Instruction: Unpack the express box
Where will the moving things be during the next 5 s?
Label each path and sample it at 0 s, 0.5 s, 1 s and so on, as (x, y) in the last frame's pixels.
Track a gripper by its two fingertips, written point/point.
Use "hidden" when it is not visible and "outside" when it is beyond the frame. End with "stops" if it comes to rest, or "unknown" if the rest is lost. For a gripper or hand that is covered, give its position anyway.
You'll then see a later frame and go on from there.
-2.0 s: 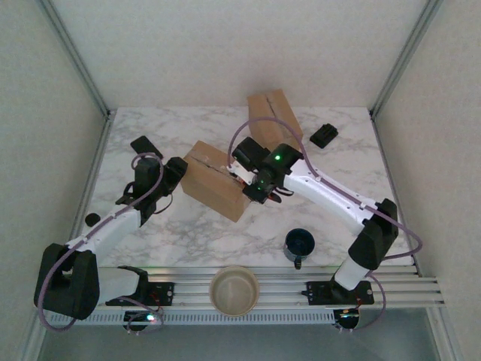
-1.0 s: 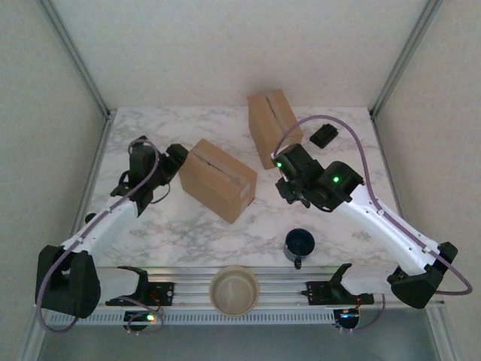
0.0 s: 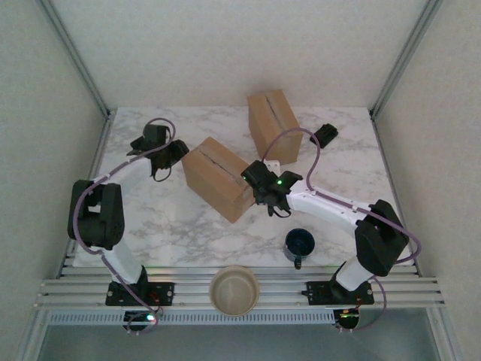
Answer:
cardboard box with wrinkled tape: (219, 180) (221, 183) (221, 183) (224, 183) (226, 183) (227, 183) (227, 182) (229, 180) (232, 177) stops
orange and black utility knife: (268, 194) (268, 190) (269, 194) (291, 188) (299, 191) (299, 194) (299, 194) (297, 196) (295, 199) (287, 199) (282, 200)
robot's left gripper: (175, 157)/(184, 150) (178, 162)/(189, 154) (174, 148)/(188, 139) (168, 144)/(189, 127) (179, 165)/(200, 148) (180, 166)/(201, 150) (182, 165)/(203, 149) (184, 166)/(205, 150) (188, 164)/(208, 148) stops
robot's right gripper: (266, 192)/(271, 192) (268, 188)/(272, 188) (267, 191)/(271, 191) (292, 180)/(297, 181) (294, 188)/(299, 188) (294, 189)/(299, 189) (294, 190)/(299, 190) (293, 193)/(297, 193) (290, 195)/(295, 195) (283, 196)/(287, 196) (272, 199)/(275, 200)

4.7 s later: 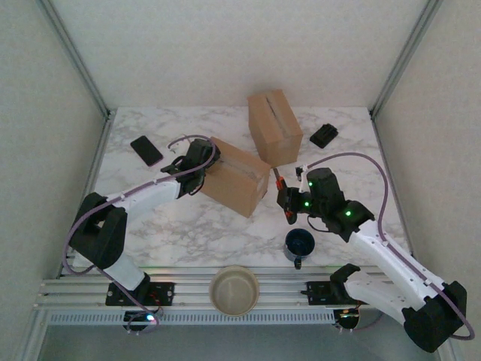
orange and black utility knife: (284, 199) (280, 200) (277, 202) (275, 202) (274, 202) (274, 203) (273, 204) (272, 205) (270, 207) (269, 210) (267, 213)
robot's right gripper: (278, 196)/(282, 196) (271, 201)/(274, 202) (270, 200)/(273, 201) (268, 199)/(271, 201) (268, 199)/(270, 201) (266, 200)/(269, 202) (266, 201)/(268, 203) (265, 203)/(267, 205) (262, 205)/(264, 207) (262, 210)/(264, 212) (259, 212)/(261, 214)

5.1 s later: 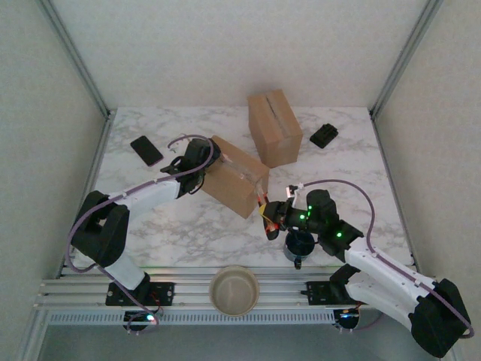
cardboard box with wrinkled tape: (233, 177) (233, 177) (234, 177) (233, 176) (226, 181) (216, 188) (214, 198) (215, 211) (215, 210) (213, 210) (206, 207)
cardboard box with smooth tape: (275, 128) (275, 128) (275, 128) (275, 128) (272, 126) (267, 124) stops
orange and black utility knife: (266, 214) (264, 223) (289, 203) (284, 187) (269, 174) (253, 161) (258, 164) (275, 177) (273, 198) (265, 214) (242, 193)
robot's left gripper: (191, 163)/(210, 147) (191, 163)/(211, 147) (190, 151)/(214, 138) (161, 143)/(179, 133) (178, 163)/(197, 155) (154, 206)/(173, 195) (150, 215)/(172, 203) (155, 196)/(176, 183) (153, 173)/(175, 160) (153, 185)/(175, 175) (154, 199)/(175, 190)
robot's right gripper: (258, 212)/(260, 214) (256, 221)/(258, 223) (290, 202)/(294, 203) (281, 183)/(286, 184) (276, 177)/(281, 177) (251, 165)/(255, 165) (253, 163)/(258, 163) (273, 173)/(278, 172) (270, 194)/(275, 193) (264, 214)/(269, 213) (244, 189)/(249, 188)

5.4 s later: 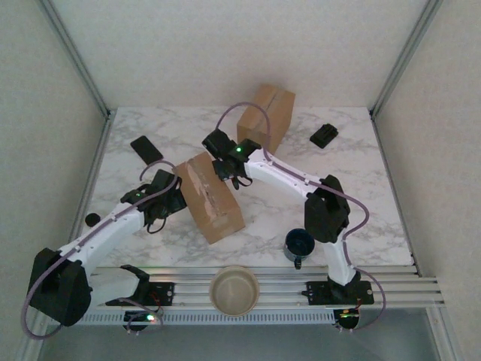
cardboard box with wrinkled tape: (208, 197) (220, 190) (225, 187) (226, 187) (224, 186) (220, 185) (218, 182) (219, 178) (221, 175) stops
orange and black utility knife: (226, 170) (231, 156) (247, 150) (269, 150) (287, 188) (267, 195) (262, 190) (263, 183) (266, 181) (276, 182) (282, 186)
robot's left gripper: (157, 210)/(178, 200) (170, 210)/(191, 201) (180, 206)/(201, 197) (165, 176)/(188, 166) (158, 155)/(177, 146) (169, 163)/(188, 155) (165, 163)/(184, 154) (166, 159)/(185, 150) (163, 157)/(185, 146) (149, 138)/(173, 124) (173, 141)/(197, 131)
robot's right gripper: (226, 170)/(230, 169) (230, 157)/(234, 156) (241, 148)/(245, 146) (268, 147)/(273, 145) (286, 185)/(291, 185) (265, 193)/(270, 193) (261, 190)/(266, 190) (262, 181)/(267, 181) (264, 180)/(268, 180) (276, 180)/(281, 180) (281, 183)/(286, 183)

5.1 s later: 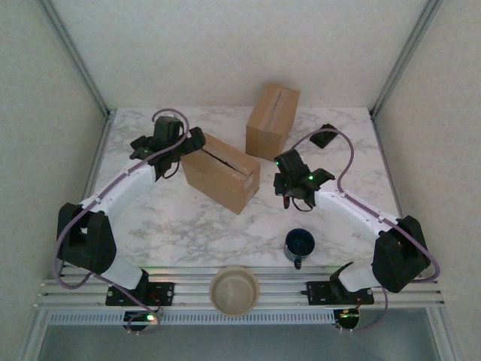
orange and black utility knife: (283, 187) (283, 188) (283, 189) (282, 190) (278, 191) (274, 190) (270, 194) stops
robot's left gripper: (174, 145)/(198, 135) (179, 150)/(202, 141) (184, 151)/(205, 142) (186, 151)/(207, 142) stops
robot's right gripper: (281, 184)/(286, 185) (282, 186)/(286, 186) (282, 186)/(286, 186) (280, 187)/(284, 188) (274, 190)/(278, 190) (268, 187)/(272, 188) (264, 192)/(266, 193) stops

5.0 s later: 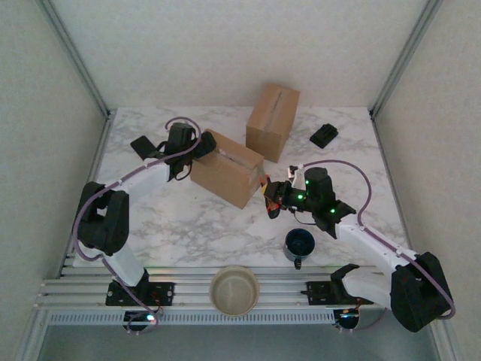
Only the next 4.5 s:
orange and black utility knife: (268, 196) (268, 195) (266, 194) (263, 194) (259, 196) (255, 199) (252, 203) (249, 205) stops
robot's right gripper: (261, 191)/(263, 193) (260, 191)/(263, 193) (258, 191)/(260, 193) (255, 191)/(257, 193) (251, 193)/(253, 195) (248, 197)/(250, 199) (244, 201)/(246, 203) (243, 204)/(244, 206) (241, 206)/(242, 208) (241, 207)/(243, 210)

